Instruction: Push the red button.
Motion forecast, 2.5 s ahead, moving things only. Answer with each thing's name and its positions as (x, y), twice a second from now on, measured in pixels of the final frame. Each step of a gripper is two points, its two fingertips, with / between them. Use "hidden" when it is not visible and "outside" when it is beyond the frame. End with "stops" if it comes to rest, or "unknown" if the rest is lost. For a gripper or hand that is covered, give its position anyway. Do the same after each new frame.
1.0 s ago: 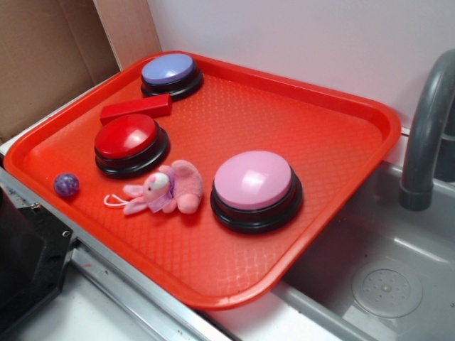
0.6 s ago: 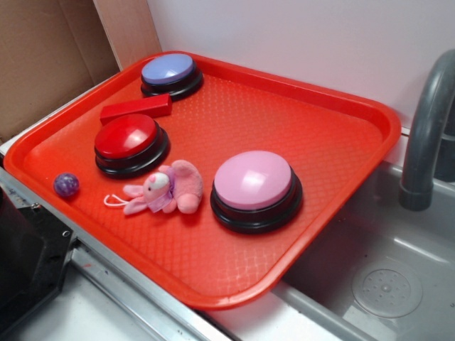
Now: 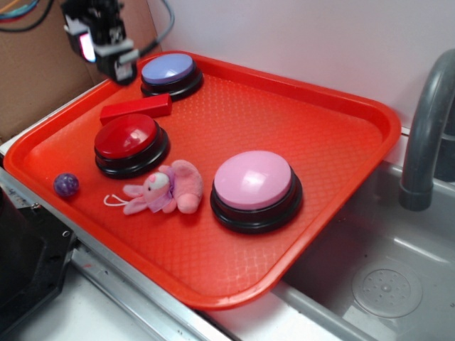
robot's right gripper: (95, 60)/(122, 78) (121, 106)/(144, 133) (125, 120)/(147, 144) (108, 98)/(132, 122) (86, 86)/(111, 108) (76, 72)/(103, 93)

